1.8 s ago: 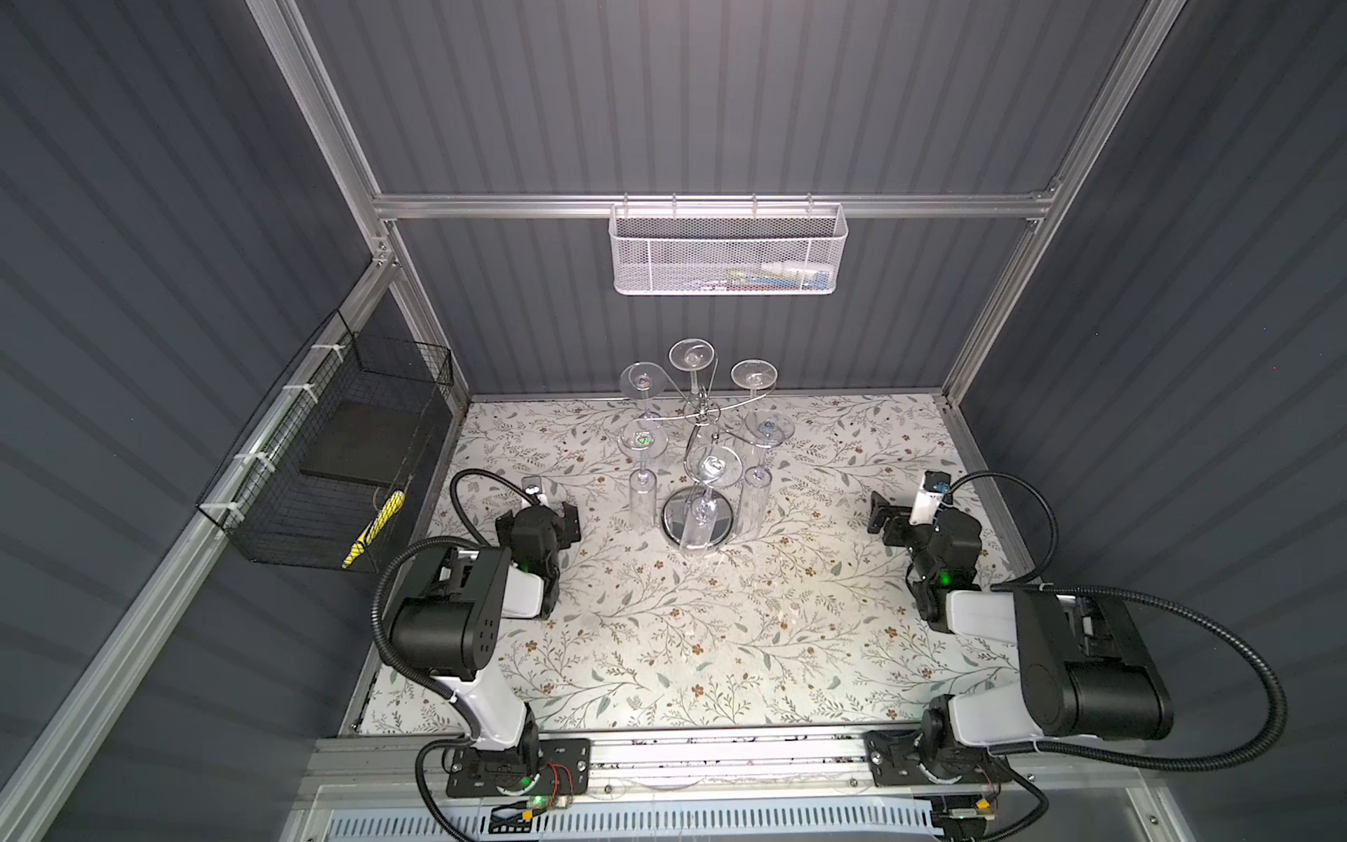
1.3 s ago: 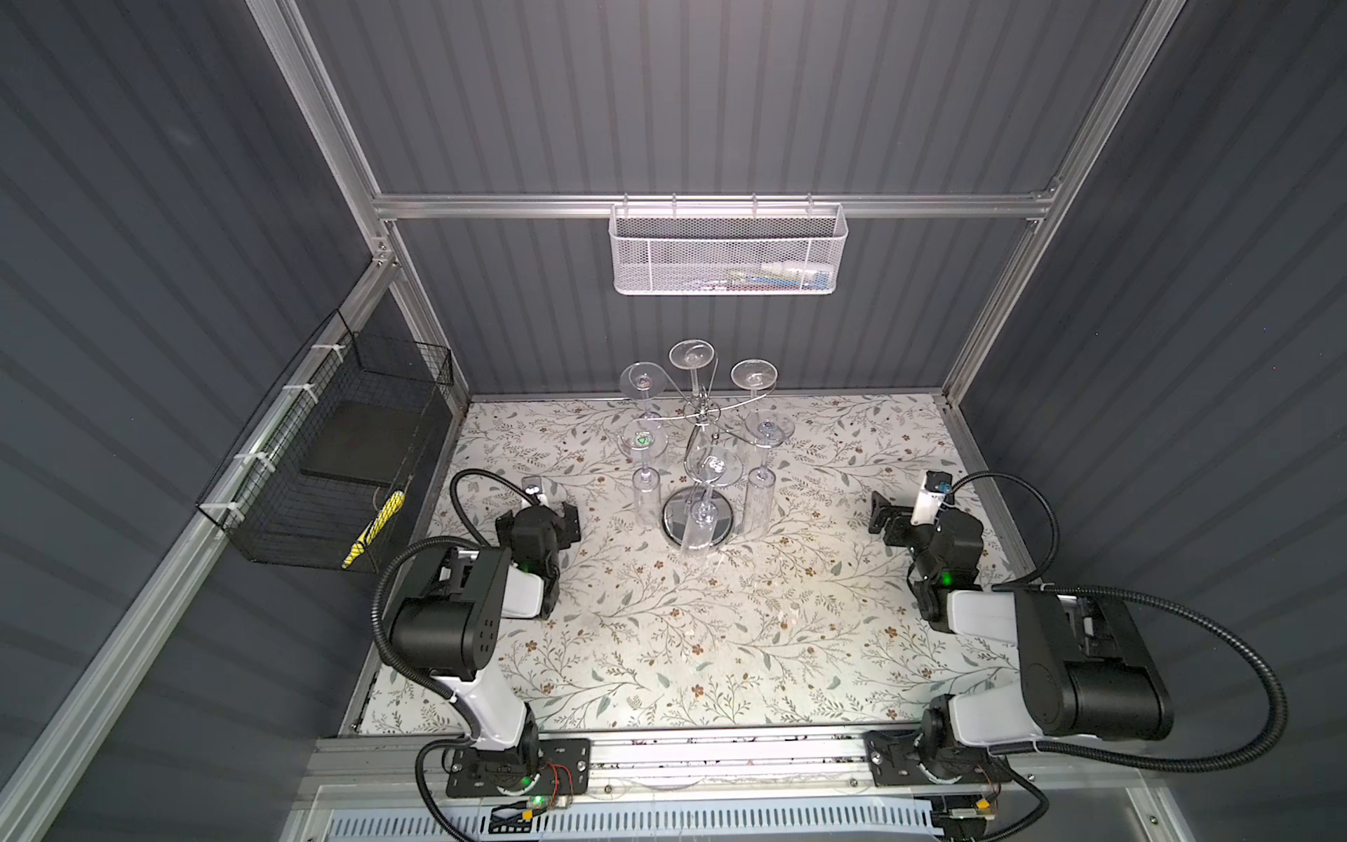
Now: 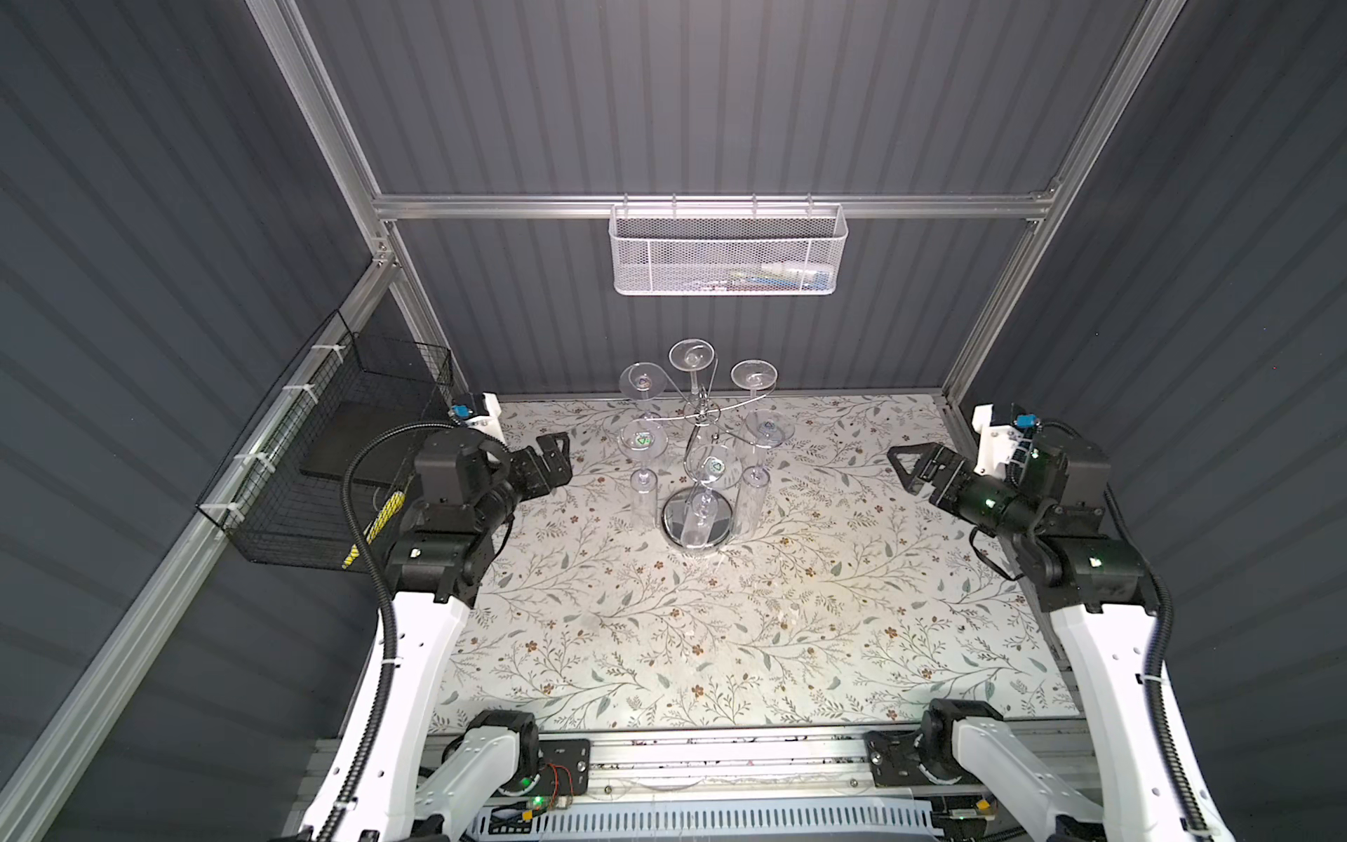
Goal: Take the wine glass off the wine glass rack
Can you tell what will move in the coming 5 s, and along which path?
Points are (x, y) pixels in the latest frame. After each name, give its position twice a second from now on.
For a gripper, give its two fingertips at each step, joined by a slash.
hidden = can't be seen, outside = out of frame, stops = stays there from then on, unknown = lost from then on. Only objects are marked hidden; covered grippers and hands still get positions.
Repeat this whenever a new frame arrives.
robot's left gripper: (513, 454)/(567, 438) (543, 479)/(587, 460) (579, 498)/(608, 475) (601, 482)/(618, 458) (622, 479)/(636, 456) (624, 476)/(636, 453) (627, 472)/(636, 452) (631, 464)/(636, 450) (629, 457)/(632, 449) stops
robot's right gripper: (891, 452)/(931, 473) (880, 463)/(914, 485) (852, 475)/(886, 496) (841, 483)/(875, 503) stops

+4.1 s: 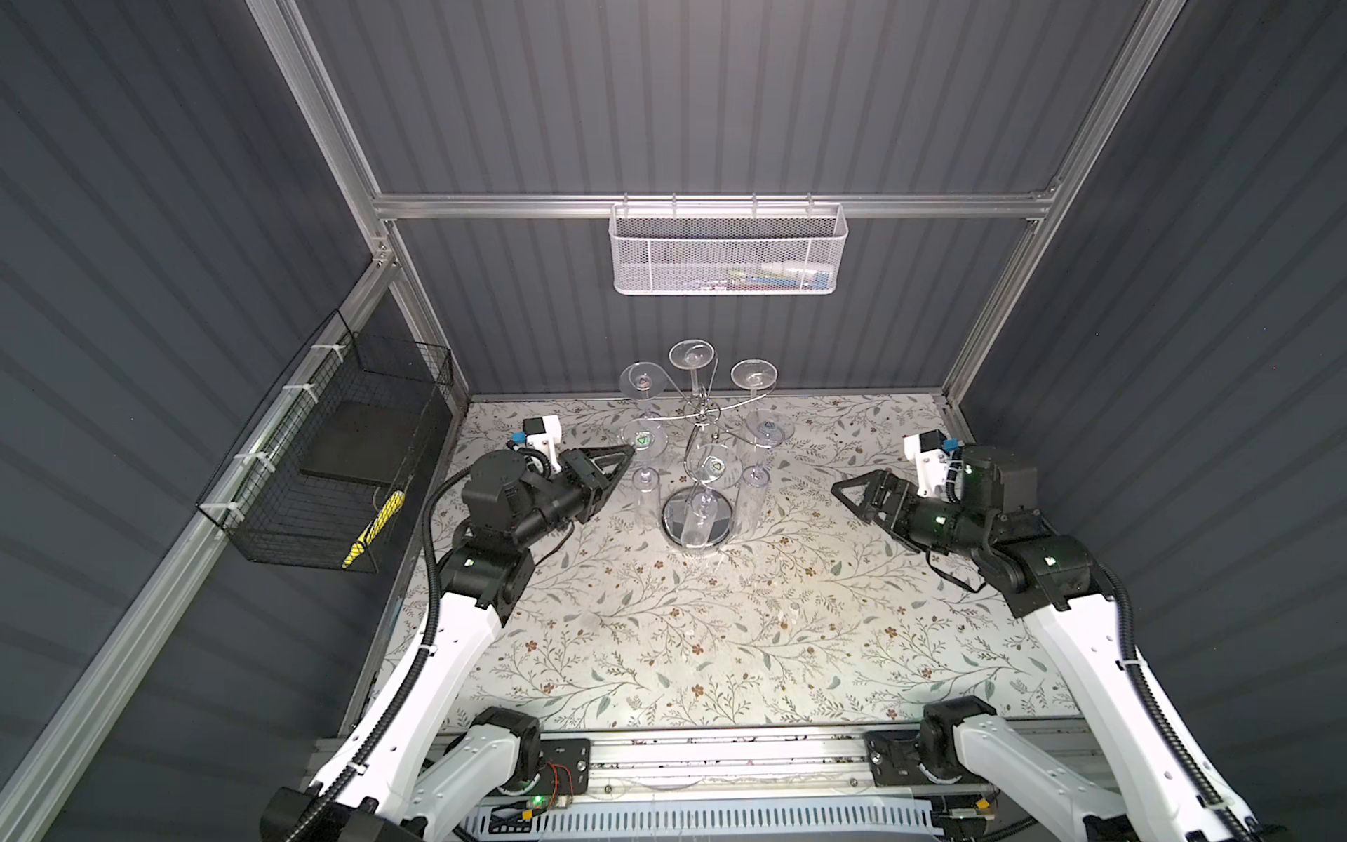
clear wine glass: (644, 478) (641, 477) (638, 476) (637, 470) (636, 464) (637, 457) (640, 449) (643, 440) (647, 440) (652, 449) (645, 465)
robot's left gripper: (629, 456)/(632, 449) (630, 454)/(631, 451) (629, 451)/(630, 449) (628, 448)/(629, 446) (624, 441)/(624, 439) (622, 436)/(622, 434) (620, 417)/(620, 415) (628, 408)/(629, 406) (642, 411)/(642, 409) (643, 421)/(643, 418) (635, 441)/(636, 439)

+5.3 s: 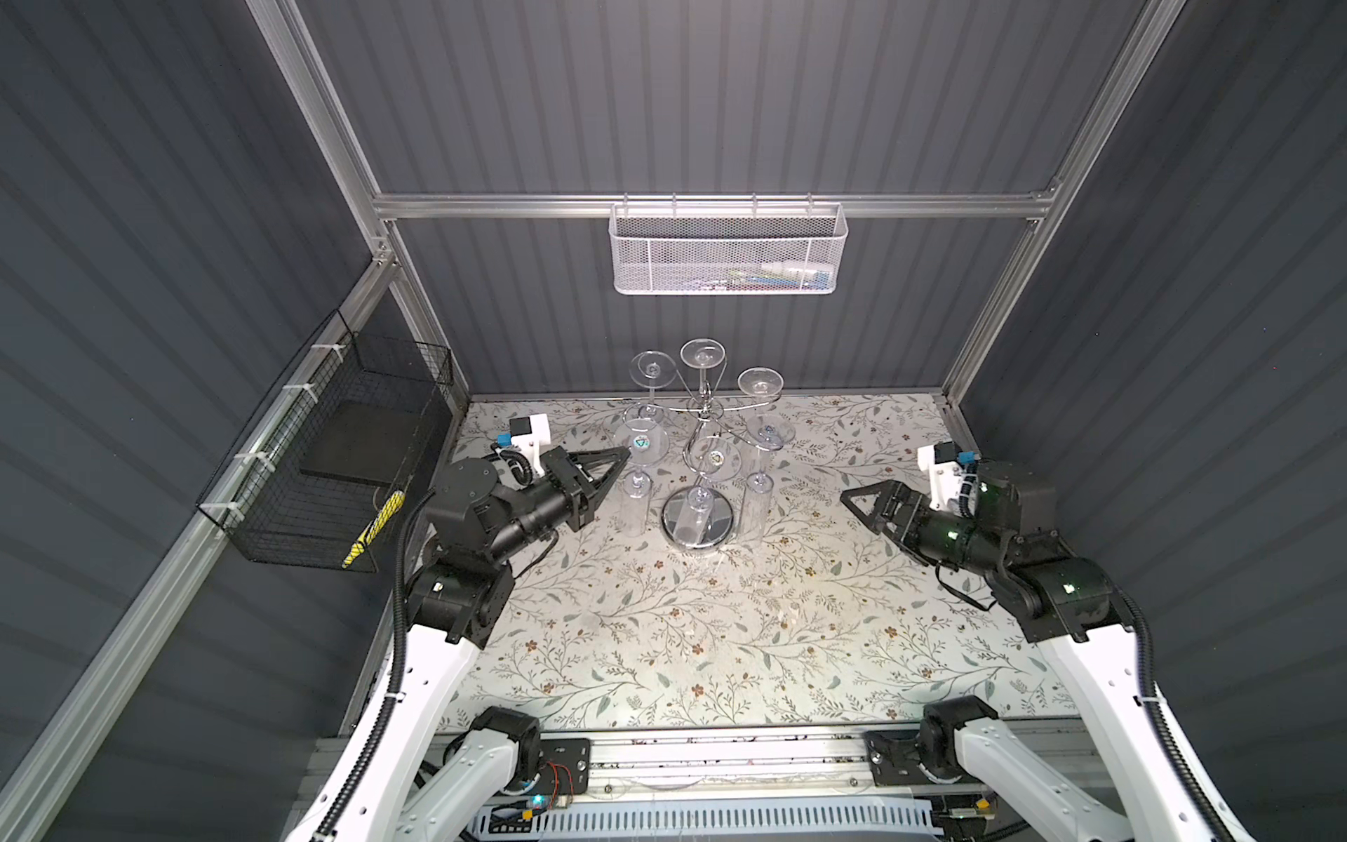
clear wine glass: (638, 476) (612, 475) (579, 436) (577, 400) (594, 372) (615, 352) (657, 353) (698, 358) (736, 367) (763, 379) (775, 381)
robot's left gripper: (626, 454)/(626, 452) (600, 475)/(601, 473) (582, 435)/(583, 433) (591, 411)/(593, 411) (611, 390)/(614, 391) (627, 387)/(629, 389) (679, 414)/(681, 417) (723, 434)/(725, 437) (762, 463)/(763, 467) (783, 489)/(784, 492) (790, 496)/(791, 500)
robot's right gripper: (844, 496)/(876, 520) (841, 496)/(873, 521) (839, 495)/(872, 519) (840, 497)/(873, 521) (844, 496)/(878, 519) (851, 487)/(884, 510) (858, 468)/(887, 490) (853, 431)/(869, 451) (802, 407)/(814, 422) (784, 440)/(799, 447) (781, 456)/(787, 457)

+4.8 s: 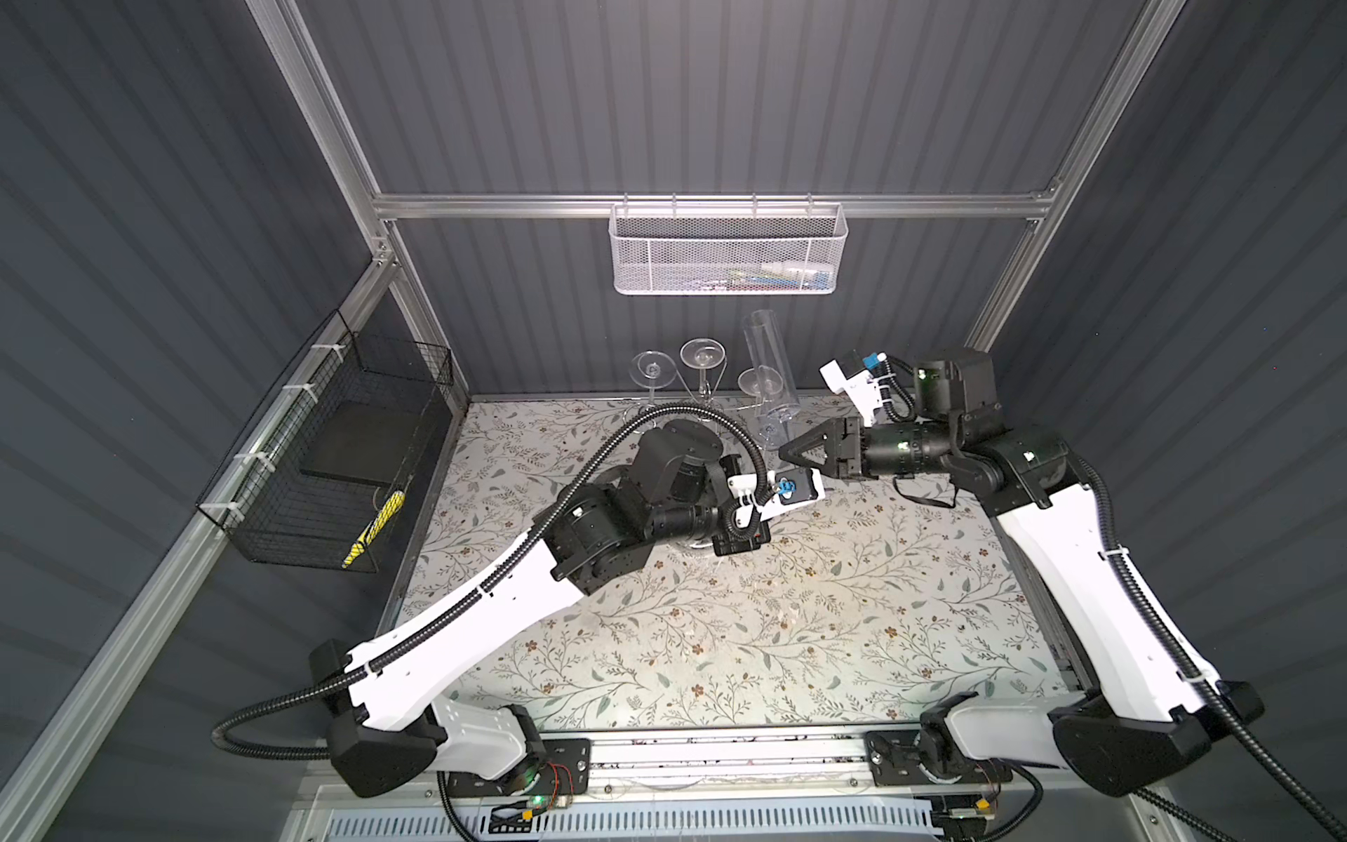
clear wine glass: (775, 381) (776, 382) (794, 384) (836, 392) (840, 398) (837, 398) (823, 406) (799, 439) (791, 455) (789, 455) (745, 460)
robot's left gripper: (790, 496)/(790, 500) (790, 496)/(791, 500) (781, 463)/(800, 514) (747, 442)/(792, 500) (751, 440)/(802, 491) (781, 427)/(829, 470) (780, 395)/(825, 434) (794, 391)/(831, 417) (807, 397)/(825, 411) (807, 402)/(823, 414) (768, 406)/(786, 420)
robot's right gripper: (779, 454)/(789, 457) (783, 458)/(785, 459) (798, 457)/(800, 457) (831, 464)/(834, 464) (832, 468)/(835, 467) (830, 469)/(833, 467) (820, 475)/(822, 474) (802, 509)/(804, 506) (801, 518)/(803, 514) (798, 517)/(800, 513) (821, 522)/(856, 470)

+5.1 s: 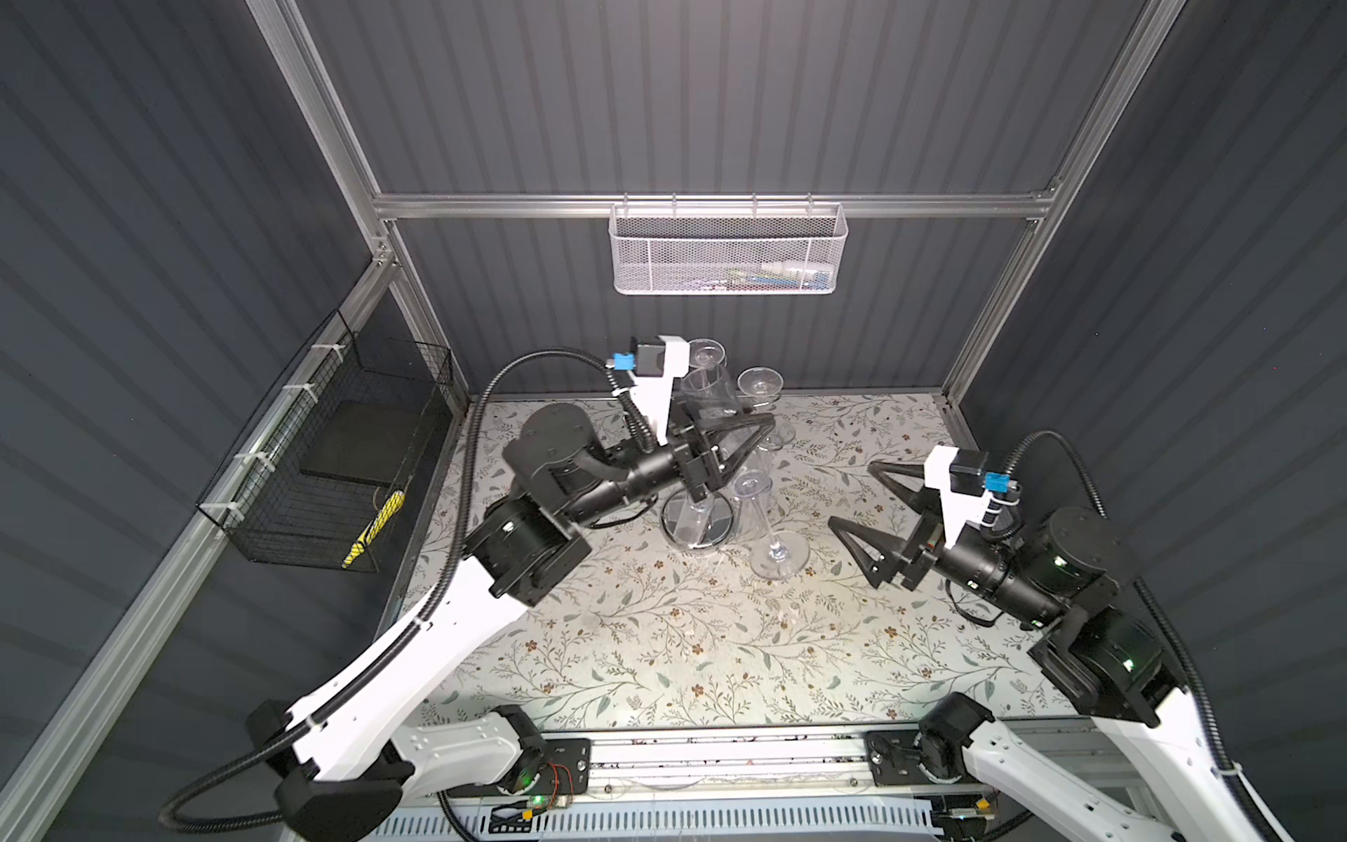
clear wine glass: (739, 461) (630, 496) (560, 524) (556, 539) (555, 543) (553, 533) (555, 512) (576, 476) (597, 449) (605, 441) (608, 440)
robot's left gripper: (753, 404)/(771, 420) (635, 439)/(659, 454) (558, 473)/(588, 482) (548, 491)/(580, 497) (551, 496)/(583, 500) (566, 484)/(597, 487) (549, 465)/(577, 467) (568, 438)/(592, 439) (587, 403)/(610, 405) stops
robot's right gripper: (829, 517)/(867, 466) (843, 498)/(890, 456) (841, 495)/(888, 456) (842, 493)/(890, 456) (842, 496)/(891, 460) (846, 496)/(894, 461) (850, 498)/(899, 462) (849, 496)/(901, 464) stops

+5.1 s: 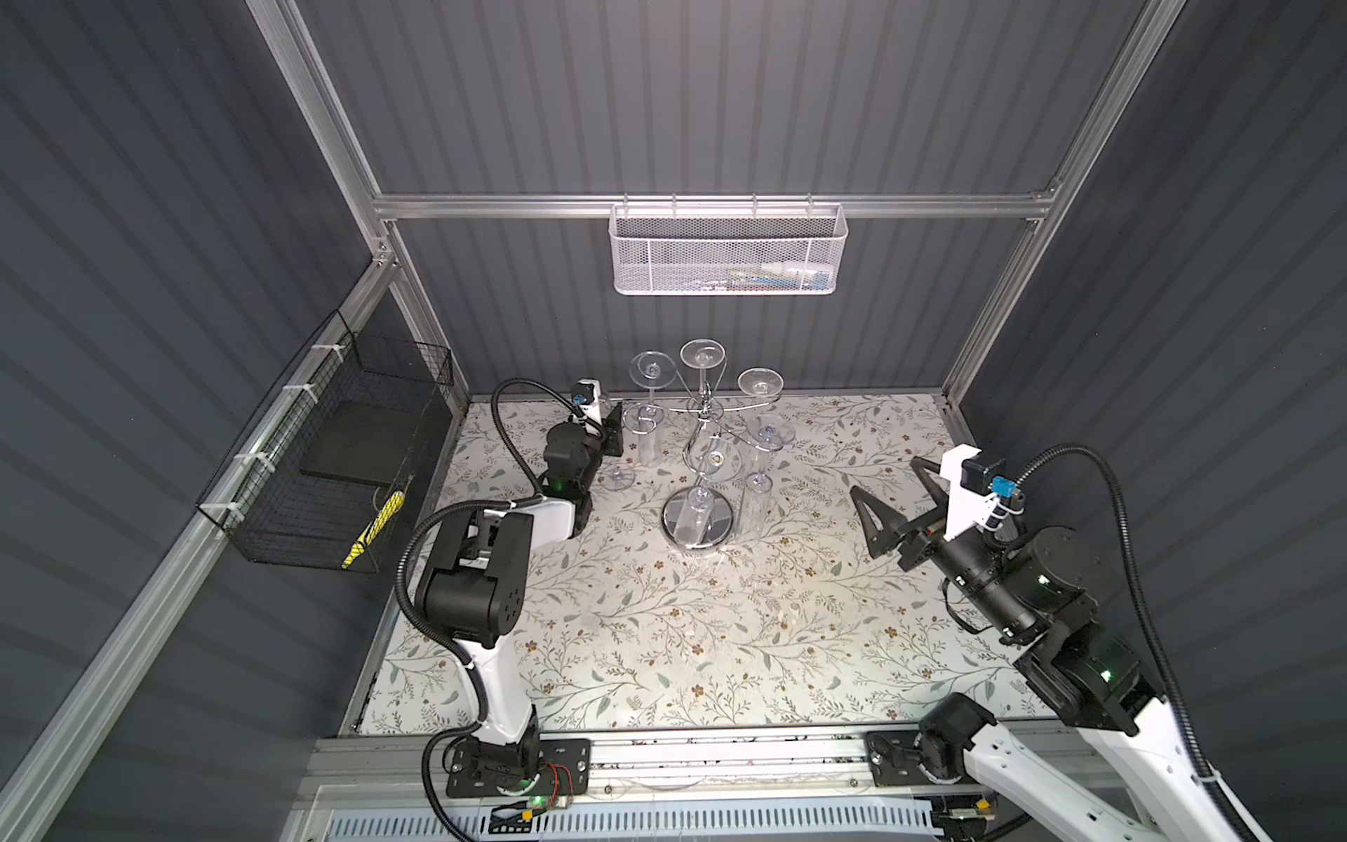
robot's left gripper: (596, 401)/(617, 403) (598, 405)/(619, 408) (600, 406)/(622, 409) (592, 407)/(631, 414) (584, 397)/(632, 406) (572, 385)/(623, 394) (536, 379)/(595, 383) (492, 412)/(556, 399) (520, 448)/(574, 431) (557, 460)/(600, 443) (570, 474)/(606, 456)
robot's right gripper: (853, 487)/(910, 459) (852, 487)/(910, 459) (852, 488)/(910, 460) (851, 490)/(909, 462) (856, 491)/(914, 463) (854, 492)/(911, 463) (858, 492)/(914, 462) (859, 499)/(912, 473) (850, 502)/(902, 478) (835, 495)/(885, 475) (823, 494)/(872, 475)

